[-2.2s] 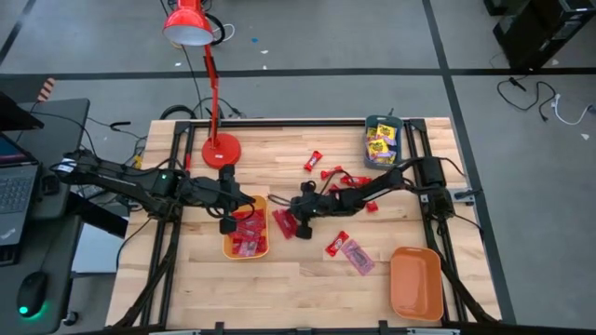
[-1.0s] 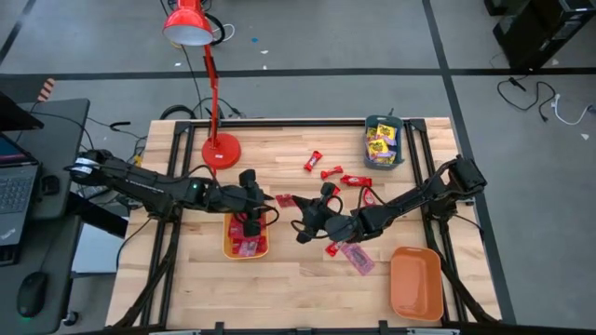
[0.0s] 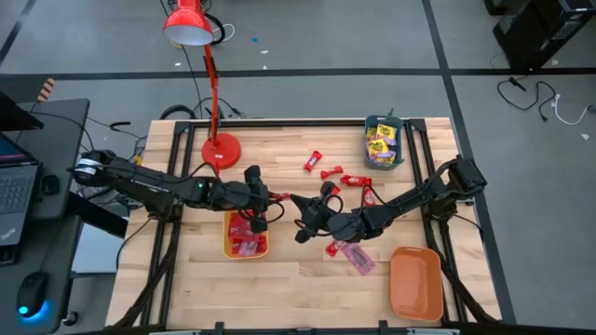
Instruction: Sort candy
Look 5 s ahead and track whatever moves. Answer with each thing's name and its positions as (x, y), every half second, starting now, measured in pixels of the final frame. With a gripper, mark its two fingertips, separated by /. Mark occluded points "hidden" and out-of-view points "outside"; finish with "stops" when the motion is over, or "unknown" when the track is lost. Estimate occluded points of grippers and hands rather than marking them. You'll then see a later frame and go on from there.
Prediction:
pink-red candy packet: (280, 196) (277, 196) (249, 212) (240, 221) (243, 226) (245, 230) stops
robot's left gripper: (281, 196)/(281, 199) (274, 197)/(274, 197) (247, 215)/(247, 215) (234, 222)/(234, 222) (235, 232)/(235, 232) (237, 237)/(236, 237) (238, 233)/(237, 237) (249, 226)/(248, 231) (262, 205)/(262, 211) (262, 197)/(261, 204) (262, 197)/(261, 203)
robot's right gripper: (291, 197)/(291, 197) (292, 195)/(294, 192) (296, 190)/(299, 186) (296, 190)/(299, 185) (296, 190)/(299, 186) (296, 191)/(298, 187) (296, 191)/(298, 186) (301, 186)/(304, 182) (307, 186)/(310, 181) (337, 199)/(339, 196) (356, 244)/(357, 238)

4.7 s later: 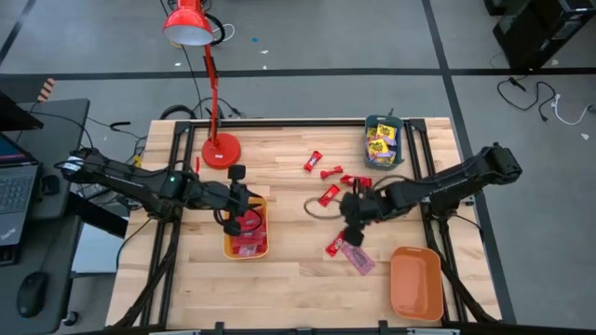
pale pink candy packet: (358, 257) (358, 257) (358, 257) (356, 249) (354, 244) (353, 242) (349, 238) (343, 237) (321, 237) (301, 236) (297, 232)
robot's left gripper: (262, 197)/(261, 203) (262, 197)/(261, 203) (261, 197)/(261, 203) (261, 197)/(260, 203) (261, 197)/(260, 203) (261, 197)/(260, 203) (261, 197)/(260, 203) (265, 200)/(265, 206) (285, 217)/(283, 223) (287, 222)/(285, 228) (286, 226)/(283, 232)
robot's right gripper: (345, 222)/(347, 218) (358, 253)/(360, 245) (356, 264)/(357, 256) (351, 255)/(353, 247) (355, 257)/(356, 250) (354, 255)/(355, 248) (353, 245)/(354, 242) (348, 239)/(348, 239) (321, 244)/(321, 244) (309, 239)/(309, 239) (306, 233)/(306, 233)

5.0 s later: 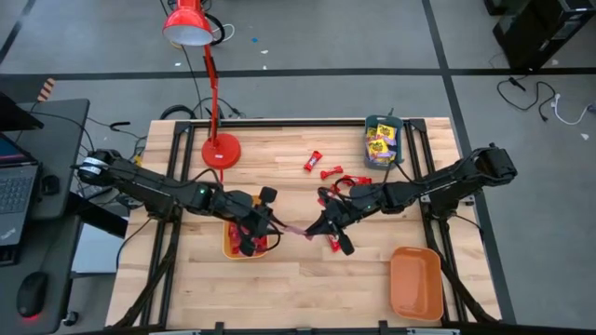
pale pink candy packet: (297, 232) (297, 232) (296, 229) (285, 226) (268, 223) (252, 221) (246, 219) (248, 219) stops
robot's left gripper: (285, 226)/(283, 232) (287, 218)/(286, 224) (288, 220)/(286, 224) (283, 219)/(283, 219) (248, 220)/(248, 220) (234, 228)/(234, 228) (235, 222)/(235, 222) (237, 217)/(237, 217) (237, 212)/(238, 215) (234, 207)/(237, 214) (235, 207)/(237, 215)
robot's right gripper: (306, 234)/(306, 234) (307, 236)/(307, 235) (305, 230)/(305, 230) (307, 232)/(306, 228) (307, 222)/(306, 216) stops

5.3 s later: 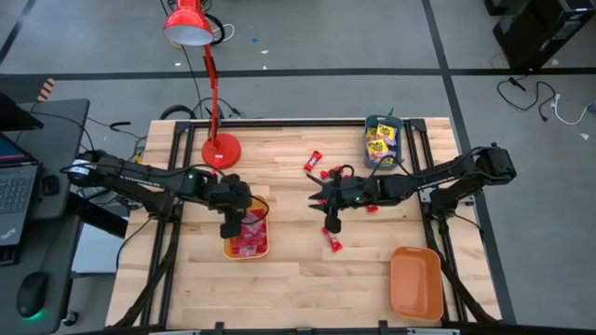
red wrapped candy bar: (332, 238) (332, 238) (331, 238) (330, 239) (328, 235) (329, 228) (330, 226) (331, 226) (329, 225) (329, 226) (349, 237)
robot's left gripper: (246, 208)/(246, 217) (261, 203)/(259, 212) (270, 198)/(269, 208) (272, 198)/(270, 207) stops
robot's right gripper: (308, 207)/(309, 201) (327, 213)/(328, 207) (336, 237)/(337, 229) (335, 244)/(338, 233) (333, 242)/(335, 231) (335, 232)/(336, 222) (329, 238)/(333, 224) (331, 236)/(336, 222) (333, 235)/(336, 225) (335, 233)/(336, 228) (336, 231)/(337, 225)

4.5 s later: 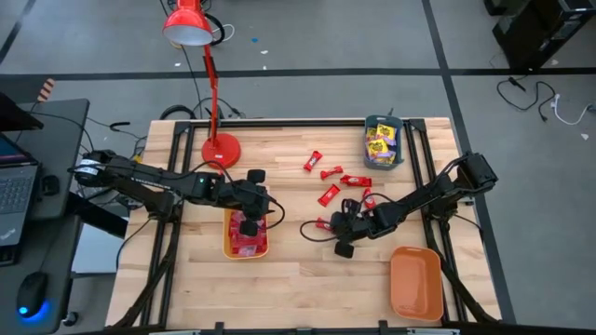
red wrapped candy bar: (329, 226) (349, 237) (368, 248) (388, 260) (410, 265) (416, 266) (413, 263) stops
robot's left gripper: (275, 201)/(274, 210) (275, 201)/(274, 210) (283, 198)/(282, 208) (292, 197)/(292, 207) (307, 220)/(306, 231) (313, 229)/(312, 240) (314, 227)/(313, 238) (314, 228)/(313, 239) (314, 224)/(314, 234) (314, 223)/(314, 234) (307, 229)/(306, 241)
robot's right gripper: (335, 233)/(336, 228) (336, 231)/(337, 225) (365, 242)/(365, 236) (396, 264)/(395, 258) (425, 274)/(423, 268) (426, 268)/(424, 262) (421, 267)/(420, 261) (425, 271)/(423, 261) (409, 262)/(408, 253) (374, 213)/(377, 206) (372, 198)/(377, 192)

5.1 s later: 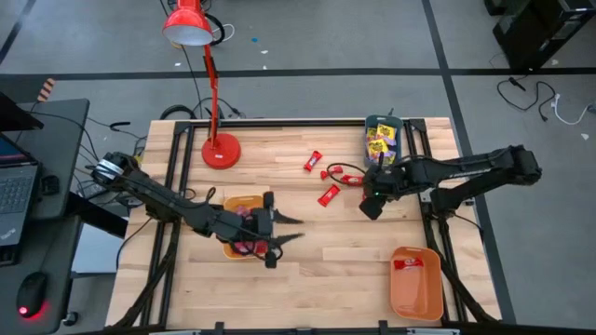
red wrapped candy bar: (370, 200) hidden (370, 200) (368, 199) (362, 202) (347, 210) (338, 202) (336, 194) (336, 191) stops
robot's left gripper: (303, 222)/(304, 233) (289, 202)/(293, 211) (289, 207)/(293, 216) (290, 207)/(293, 216) (294, 212)/(298, 220) (306, 216)/(309, 225) (315, 211)/(319, 218) (320, 198)/(323, 207) (324, 185)/(330, 196) (324, 184)/(330, 195) (331, 184)/(338, 195)
robot's right gripper: (370, 200)/(375, 193) (365, 204)/(372, 196) (366, 205)/(374, 198) (366, 205)/(373, 199) (363, 206)/(364, 204) (346, 215)/(346, 214) (341, 207)/(341, 206) (342, 198)/(343, 196) (342, 194)/(343, 192) stops

